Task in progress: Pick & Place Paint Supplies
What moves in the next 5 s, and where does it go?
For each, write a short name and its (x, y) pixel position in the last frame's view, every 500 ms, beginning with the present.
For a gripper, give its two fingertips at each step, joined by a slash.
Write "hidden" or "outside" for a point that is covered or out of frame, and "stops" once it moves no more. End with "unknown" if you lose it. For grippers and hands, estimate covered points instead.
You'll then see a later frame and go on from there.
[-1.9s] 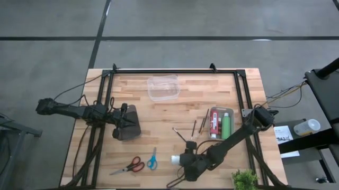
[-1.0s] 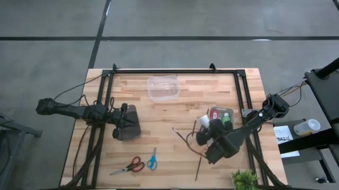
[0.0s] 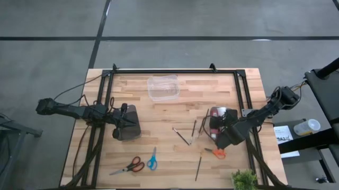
robot's right gripper: (219, 117)/(225, 117) (218, 118)/(226, 119) (216, 116)/(224, 116) (206, 112)/(215, 108) (190, 119)/(197, 112) (183, 129)/(188, 121) (179, 138)/(185, 131) (178, 139)/(184, 132) (180, 137)/(184, 133) stops

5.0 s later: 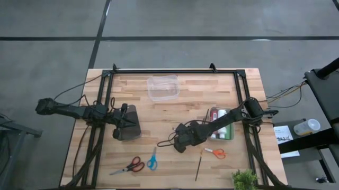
black paintbrush with silver ferrule: (181, 136) (181, 136) (182, 136) (182, 135) (182, 135) (179, 131) (174, 109) (171, 98) (168, 89) stops
robot's right gripper: (181, 138)/(184, 133) (182, 138)/(186, 133) (183, 137)/(185, 134) (184, 136)/(184, 136) (183, 136)/(183, 135) (180, 130)/(180, 130) (174, 107)/(174, 106) (169, 89)/(169, 89) (166, 84)/(166, 84) (166, 88)/(166, 88) (166, 89)/(166, 88)

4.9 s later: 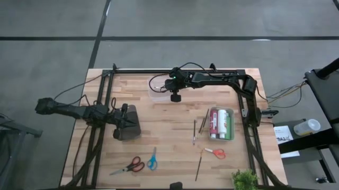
black paintbrush with silver ferrule: (167, 88) (168, 96) stops
robot's right gripper: (166, 89)/(166, 88) (166, 90)/(166, 88) (170, 87)/(171, 85) (184, 100)/(186, 98) (192, 119)/(194, 118) (195, 125)/(197, 125) (193, 126)/(196, 126) (193, 123)/(195, 123) (194, 126)/(196, 126) (192, 123)/(195, 121) (191, 124)/(195, 122)

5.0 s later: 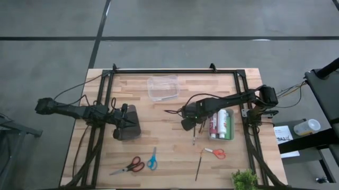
black paintbrush with silver ferrule: (194, 132) (194, 132) (194, 132) (194, 132) (193, 132) (194, 132) (194, 132) (189, 128) (184, 117) hidden hidden
robot's right gripper: (191, 124)/(195, 122) (192, 128)/(196, 126) (191, 128)/(195, 126) (187, 126)/(191, 124) (188, 127)/(192, 125) (190, 126)/(191, 125) (190, 126)/(190, 125) (183, 124)/(183, 124) (175, 113)/(175, 113) (162, 93)/(162, 93) (159, 87)/(159, 87)

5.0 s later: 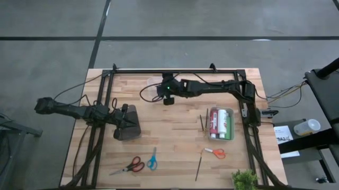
black paintbrush with silver ferrule: hidden hidden (164, 92) (164, 94) (164, 95) (163, 91) (161, 86) stops
robot's right gripper: (159, 87)/(159, 87) (159, 87)/(159, 87) (160, 89)/(160, 89) (160, 88)/(160, 88) (159, 90)/(160, 88) (165, 92)/(167, 89) (184, 109)/(186, 108) (195, 118)/(197, 117) (198, 121)/(200, 120) (199, 119)/(201, 118) (197, 117)/(199, 116)

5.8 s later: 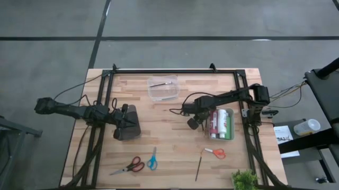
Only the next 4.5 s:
short dark paintbrush: (202, 126) (201, 126) (200, 126) (202, 126) (206, 125) (205, 125) (201, 126) (196, 127) (189, 128) (185, 128)
robot's right gripper: (199, 122)/(201, 120) (197, 120)/(199, 119) (198, 121)/(200, 119) (201, 120)/(203, 118) (200, 115)/(201, 113) (208, 112)/(210, 110) (205, 117)/(206, 115) (195, 116)/(197, 114) stops

